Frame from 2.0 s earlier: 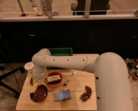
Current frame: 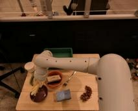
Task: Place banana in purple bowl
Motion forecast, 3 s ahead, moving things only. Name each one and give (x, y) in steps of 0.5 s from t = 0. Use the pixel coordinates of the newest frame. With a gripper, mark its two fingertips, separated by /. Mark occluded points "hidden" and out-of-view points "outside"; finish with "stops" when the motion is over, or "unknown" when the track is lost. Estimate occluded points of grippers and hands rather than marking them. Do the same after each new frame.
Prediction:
yellow banana: (36, 89) (34, 91) (33, 93) (34, 94) (34, 95) stops
robot's right gripper: (38, 86)/(37, 86) (36, 88)/(35, 87) (36, 90)/(35, 89) (37, 91)/(36, 90) (38, 92)/(35, 91) (42, 94)/(31, 89) (44, 94)/(29, 87)

